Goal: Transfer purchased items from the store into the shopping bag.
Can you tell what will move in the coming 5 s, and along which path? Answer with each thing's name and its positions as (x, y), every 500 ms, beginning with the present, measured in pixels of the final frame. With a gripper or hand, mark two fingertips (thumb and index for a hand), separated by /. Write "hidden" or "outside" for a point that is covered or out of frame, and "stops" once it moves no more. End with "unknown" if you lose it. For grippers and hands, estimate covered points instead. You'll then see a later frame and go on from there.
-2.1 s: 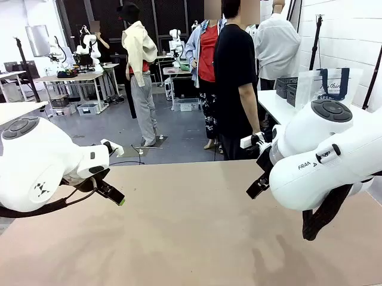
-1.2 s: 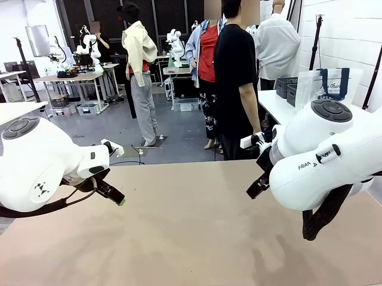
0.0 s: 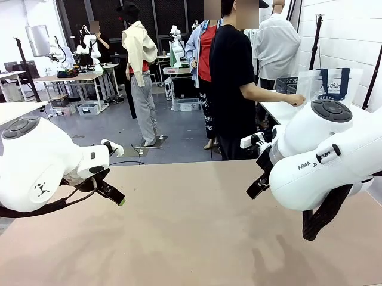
translucent shopping bag with navy handles: (328, 94) (323, 93) (302, 89) (284, 94) (262, 111) (237, 130) (213, 148) (197, 168) (192, 182) stops
hand on the left: (303, 97)/(305, 99) (296, 92)/(298, 96) (275, 88)/(281, 88) (255, 93)/(262, 91) (235, 106)/(242, 107) (219, 123)/(220, 130) (202, 140)/(199, 152) (184, 152)/(182, 166) (176, 164)/(175, 178) (177, 148)/(173, 160) outside
hand on the right: outside outside (267, 102)/(271, 109) (255, 99)/(261, 107) outside outside (240, 153)/(238, 162) (226, 170)/(225, 181) (221, 183)/(222, 196) (239, 165)/(241, 174) outside
robot's right gripper: (270, 183)/(251, 197) (270, 183)/(251, 197) (270, 183)/(251, 197) (270, 183)/(251, 197) (270, 183)/(251, 197) (270, 183)/(251, 197) (270, 183)/(251, 197) (270, 183)/(251, 197) (270, 183)/(251, 197) (270, 183)/(251, 197) (259, 181)/(237, 193)

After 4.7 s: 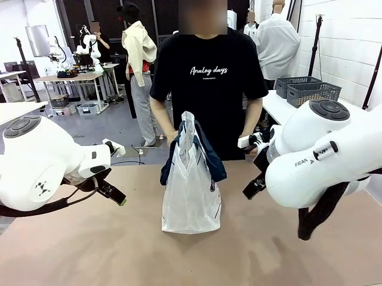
gray plastic basket: (313, 95) hidden (313, 95) (313, 95) (313, 95) (313, 95) (313, 95) (313, 95) (307, 95) (303, 98) (304, 106)
brown spiral notebook: hidden hidden hidden hidden (312, 99) (312, 99) (312, 99) (312, 99) (305, 99) (301, 102) (300, 110)
hand on the left: (177, 138)/(173, 148) outside outside outside outside outside (267, 132)/(262, 138) (274, 110)/(270, 115) (281, 94)/(285, 104) (282, 89)/(291, 102) (277, 99)/(283, 108)
hand on the right: (249, 150)/(252, 157) outside (257, 151)/(262, 158) outside outside outside (291, 86)/(290, 95) (293, 87)/(293, 98) (285, 85)/(288, 93) (279, 86)/(284, 92) (279, 91)/(284, 97)
robot's left gripper: (123, 204)/(104, 192) (131, 199)/(109, 191) (151, 156)/(129, 152) (165, 141)/(143, 138) (163, 141)/(141, 139) (165, 143)/(141, 142) (175, 134)/(148, 141) (180, 137)/(153, 144) (186, 137)/(160, 144) (189, 137)/(163, 144) (182, 140)/(161, 145)
robot's right gripper: (268, 184)/(248, 197) (261, 172)/(239, 183) (269, 129)/(245, 136) (263, 112)/(240, 118) (264, 110)/(240, 116) (252, 118)/(228, 122) (220, 120)/(194, 119) (217, 126)/(191, 123) (215, 133)/(189, 130) (217, 135)/(191, 131) (210, 140)/(190, 137)

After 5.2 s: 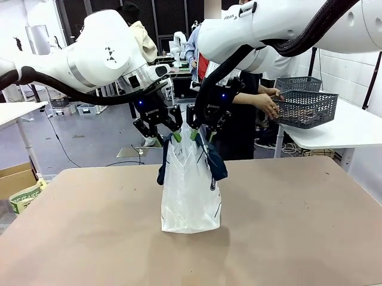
gray plastic basket: (304, 109) (285, 122) (275, 141) (281, 161) (291, 178) (298, 191) stops
brown spiral notebook: (300, 113) (280, 127) (267, 144) (270, 161) (278, 177) (284, 190) (284, 189) (282, 183) (280, 172) (270, 168) (266, 167)
yellow-handled screwdriver: hidden hidden (287, 162) (293, 187) (303, 208) (312, 225) stops
hand on the left: (275, 103)/(279, 111) (256, 106)/(259, 116) outside (244, 140)/(243, 151) (250, 148)/(249, 163) (255, 155)/(253, 173) (257, 156)/(254, 172) (267, 150)/(267, 163) (265, 146)/(266, 161) (256, 141)/(258, 155) (252, 140)/(253, 154)
hand on the right: (279, 93)/(284, 99) (266, 102)/(272, 110) (261, 118)/(265, 124) (266, 131)/(273, 136) (272, 140)/(281, 148) (277, 146)/(288, 156) (278, 145)/(295, 155) (291, 175)/(302, 178) (296, 168)/(303, 176) (289, 190)/(302, 203) (284, 195)/(306, 210)
robot's left gripper: (180, 141)/(163, 146) (174, 146)/(169, 147) (156, 146)/(156, 146) (150, 149)/(149, 149) (149, 157)/(149, 157) (149, 156)/(149, 156) (149, 156)/(149, 156) (149, 156)/(149, 156) (149, 156)/(149, 156) (150, 155)/(150, 155) (151, 148)/(151, 148)
robot's right gripper: (207, 142)/(192, 140) (206, 142)/(204, 142) (229, 144)/(229, 144) (234, 145)/(234, 145) stops

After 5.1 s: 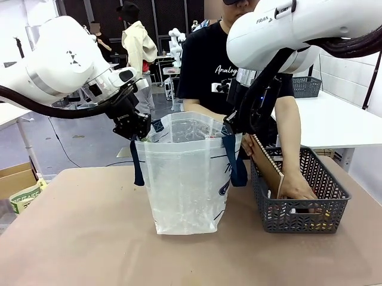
brown spiral notebook: (266, 167) (267, 162) (258, 150) (212, 107) (188, 107) (183, 151) (186, 193) (187, 197) stops
dark bottle with white cap: (300, 208) (300, 185) (300, 167) hidden hidden hidden (213, 94) (184, 117) (183, 197) stops
hand on the left: (251, 139)/(252, 154) (250, 138)/(252, 150) (240, 129)/(241, 138) (193, 89)/(191, 98) (168, 78)/(171, 86) (163, 103)/(171, 110) (168, 113)/(171, 121) (172, 75)/(172, 88) (178, 83)/(182, 96) (221, 106)/(227, 113) (249, 134)/(251, 144)
hand on the right: (283, 195)/(307, 210) (285, 175)/(306, 194) (286, 158)/(304, 181) outside outside (218, 104)/(226, 97) (209, 98)/(213, 101) (179, 89)/(185, 118) (171, 120)/(189, 140) outside outside

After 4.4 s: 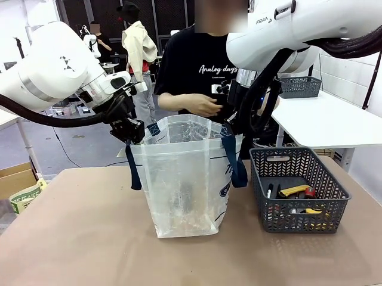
dark bottle with white cap: (184, 200) (184, 200) (184, 200) (184, 200) (184, 200) (184, 200) (184, 200) (184, 200) (185, 202) (187, 213) (188, 217)
white marker with black cap: (269, 194) hidden hidden hidden hidden (279, 179) (258, 137) (191, 74) (183, 107) (179, 177) (176, 206)
black and red pen: (278, 197) (278, 196) (279, 195) (279, 191) (279, 193) (277, 184) (257, 137) (194, 79) (181, 126) (183, 193) (183, 220)
yellow utility knife: (294, 191) (297, 185) (301, 180) (306, 178) (307, 194) (307, 184) (306, 150) hidden hidden hidden hidden
hand on the left: (216, 100)/(223, 107) (243, 129)/(247, 138) (270, 157)/(270, 169) (286, 174)/(281, 188) (288, 184)/(287, 195) (284, 174)/(282, 187) (262, 130)/(261, 142) (197, 70)/(198, 81) (187, 93)/(189, 108) (188, 130)/(181, 142) (184, 130)/(175, 141)
hand on the right: outside outside outside (300, 180)/(316, 184) (298, 196)/(316, 204) (299, 186)/(317, 193) (300, 145)/(312, 159) outside (226, 99)/(229, 95) (223, 84)/(221, 95) (209, 92)/(210, 109)

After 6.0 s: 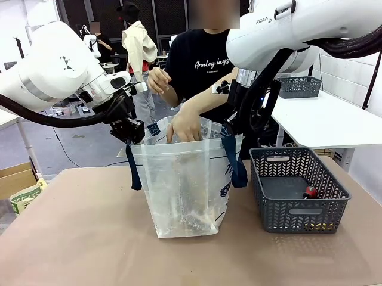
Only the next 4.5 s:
yellow utility knife: (190, 161) (193, 192) (196, 194) stops
stubby red and black screwdriver: (310, 193) (310, 193) (310, 193) (310, 193) (307, 193) hidden hidden hidden hidden (199, 98)
yellow-handled screwdriver: (312, 225) (312, 225) (312, 225) (312, 225) (312, 225) (311, 224) (308, 205) (307, 170) hidden (185, 102)
slim white pen: hidden hidden hidden hidden hidden (277, 196) (280, 187) (248, 144) (186, 106) (168, 98)
hand on the left: (169, 79)/(167, 89) (211, 107)/(207, 117) (263, 141)/(256, 152) (279, 166)/(272, 181) (275, 178)/(268, 193) (277, 188)/(272, 197) (279, 181)/(275, 188) (248, 137)/(244, 146) (188, 103)/(182, 111) (172, 94)/(164, 105)
hand on the right: (168, 142)/(186, 157) (206, 128)/(210, 140) (263, 163)/(268, 171) (292, 179)/(301, 187) (297, 185)/(309, 199) (301, 198)/(311, 211) (303, 193)/(313, 201) (303, 161)/(313, 165) outside (190, 92)/(187, 104)

